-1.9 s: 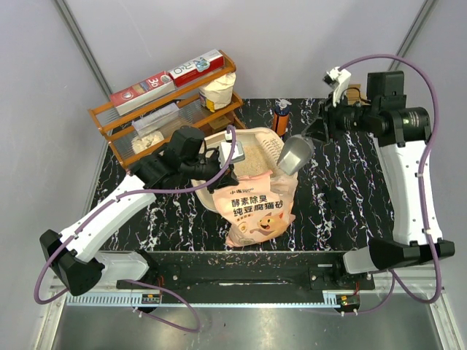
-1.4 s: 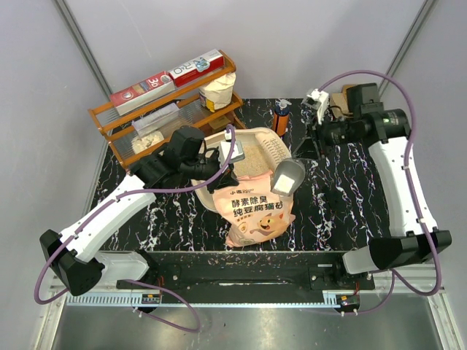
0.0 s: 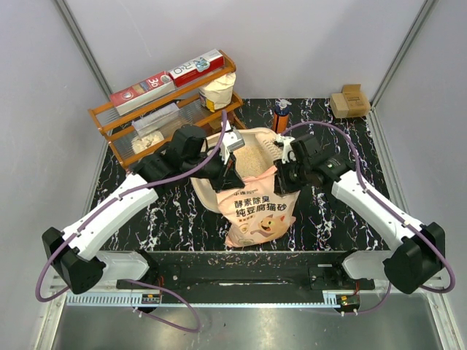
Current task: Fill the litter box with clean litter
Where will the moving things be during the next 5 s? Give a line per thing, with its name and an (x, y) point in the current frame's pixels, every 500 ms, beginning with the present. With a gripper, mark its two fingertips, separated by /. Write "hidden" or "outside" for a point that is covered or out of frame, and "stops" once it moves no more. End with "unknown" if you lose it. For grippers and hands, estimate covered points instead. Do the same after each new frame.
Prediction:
pink cat litter bag: (258, 207) (253, 209) stops
metal scoop: (282, 194) (279, 190) (280, 186) (283, 182) (286, 174) (289, 164) (289, 143) (291, 139) (293, 134) (288, 158) (281, 181)
robot's left gripper: (244, 184)/(244, 184) (245, 185)/(245, 185) (237, 185)/(237, 185) stops
robot's right gripper: (273, 191)/(278, 189) (260, 191)/(264, 191) (278, 174)/(280, 177) (293, 166)/(293, 170) (299, 161)/(299, 164) (304, 147)/(304, 151) (299, 125)/(300, 128) (251, 129)/(255, 126) (280, 121)/(285, 118) (291, 145)/(294, 141) (272, 169)/(274, 166)

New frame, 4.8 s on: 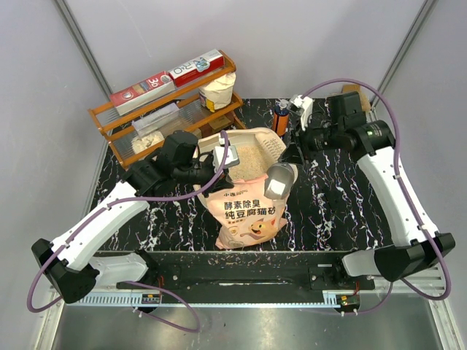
metal scoop: (281, 178) (282, 189) (285, 190) hidden (275, 191) (283, 179) (287, 168) (282, 150) (278, 139) (286, 148) (294, 156)
robot's left gripper: (234, 184)/(234, 184) (243, 184)/(243, 184) (248, 185)/(248, 185) (250, 189)/(250, 189) (247, 189)/(247, 189) (243, 187)/(243, 187) (239, 184)/(239, 184) (237, 181)/(237, 181) stops
robot's right gripper: (279, 159)/(282, 156) (274, 179)/(278, 177) (274, 193)/(278, 191) (258, 197)/(262, 196) (268, 181)/(270, 183) (292, 163)/(293, 166) (299, 154)/(300, 157) (303, 127)/(304, 131) (251, 118)/(255, 118) (272, 119)/(277, 117) (292, 136)/(296, 132)

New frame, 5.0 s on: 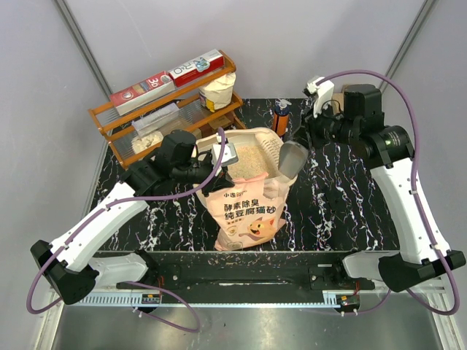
pink cat litter bag: (247, 210) (247, 210) (248, 210) (249, 209) (247, 211) (242, 209) (257, 209) (263, 208) (268, 207) (270, 208) (265, 210)
metal scoop: (294, 156) (280, 176) (275, 189) (273, 192) hidden hidden (274, 188) (282, 187) (290, 185) (294, 183) (292, 180)
robot's left gripper: (234, 183)/(234, 183) (234, 183)/(234, 183) (235, 184)/(235, 184) (239, 184)/(239, 184) (239, 182)/(239, 182) (236, 181)/(236, 181) (239, 184)/(239, 184) (243, 184)/(243, 184) (251, 184)/(251, 184) (256, 189)/(256, 189) (253, 190)/(253, 190)
robot's right gripper: (292, 136)/(296, 132) (274, 155)/(277, 150) (267, 177)/(271, 174) (263, 186)/(267, 183) (253, 189)/(258, 188) (251, 194)/(255, 195) (263, 179)/(265, 181) (274, 171)/(276, 173) (284, 173)/(287, 175) (293, 170)/(296, 171) (297, 159)/(300, 162)

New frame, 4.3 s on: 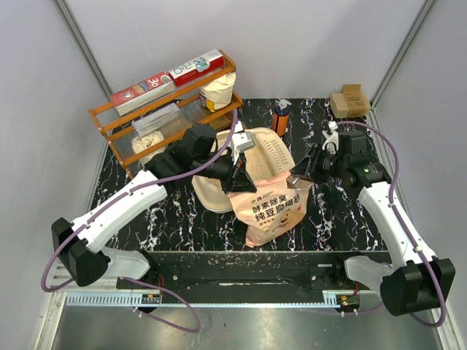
pink cat litter bag: (271, 207) (267, 209) (262, 212) (258, 213) (255, 213) stops
metal scoop: (295, 184) (292, 181) (290, 178) (290, 175) (290, 160) (282, 140) (266, 139) (321, 149) (320, 163) (320, 168) (324, 168)
robot's left gripper: (257, 189)/(257, 189) (254, 190)/(254, 190) (244, 193)/(244, 193) (239, 195)/(239, 195) (235, 190)/(235, 190) stops
robot's right gripper: (290, 172)/(294, 174) (296, 163)/(299, 165) (300, 155)/(301, 158) (302, 154)/(303, 158) (306, 143)/(306, 146) (292, 120)/(294, 123) (272, 113)/(276, 112) (333, 128)/(337, 129) (333, 145)/(336, 147) (339, 149)/(351, 157) (322, 152)/(338, 151)

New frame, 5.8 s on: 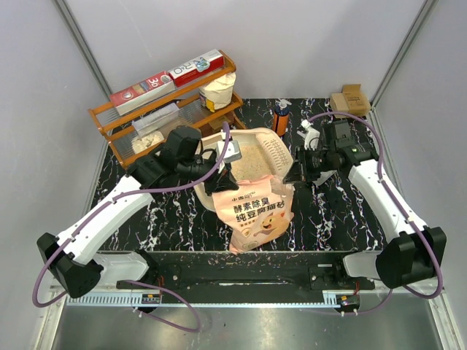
robot's left gripper: (238, 186)/(238, 186) (239, 185)/(239, 185) (238, 186)/(238, 186) (240, 184)/(240, 184) (239, 146)/(244, 166) (246, 147)/(249, 153) (272, 181)/(272, 183) (281, 189)/(281, 191) (280, 187)/(280, 188) (278, 188)/(279, 189) (274, 186)/(274, 187)
robot's right gripper: (284, 182)/(284, 182) (274, 191)/(279, 187) (280, 200)/(283, 189) (280, 202)/(282, 195) (281, 195)/(281, 195) (283, 195)/(283, 195) (283, 193)/(283, 193) (284, 192)/(284, 192) (287, 193)/(289, 188) (282, 193)/(287, 183) (277, 196)/(279, 186)

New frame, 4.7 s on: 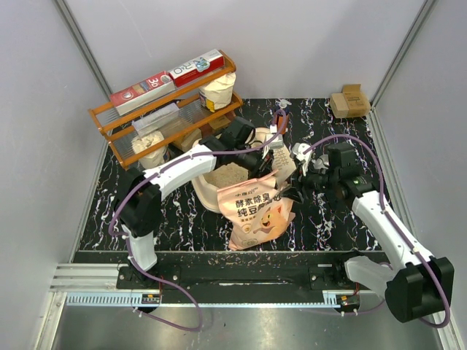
pink cat litter bag: (256, 211) (256, 209) (257, 208) (260, 208) stops
robot's left gripper: (277, 187)/(277, 188) (273, 182)/(273, 183) (231, 161)/(235, 170) (207, 185)/(215, 201) (232, 183)/(238, 197) (239, 189)/(244, 200) (247, 189)/(247, 190) (243, 188)/(243, 188) (243, 187)/(246, 190) (245, 200)/(248, 203) (245, 203)/(245, 203)
robot's right gripper: (280, 193)/(285, 182) (278, 192)/(279, 189) (282, 190)/(282, 190) (284, 191)/(284, 191) (288, 195)/(288, 195) (288, 193)/(288, 193) (284, 192)/(285, 191) (281, 196)/(282, 194) (282, 197)/(282, 197) (283, 200)/(283, 200) (283, 201)/(283, 201)

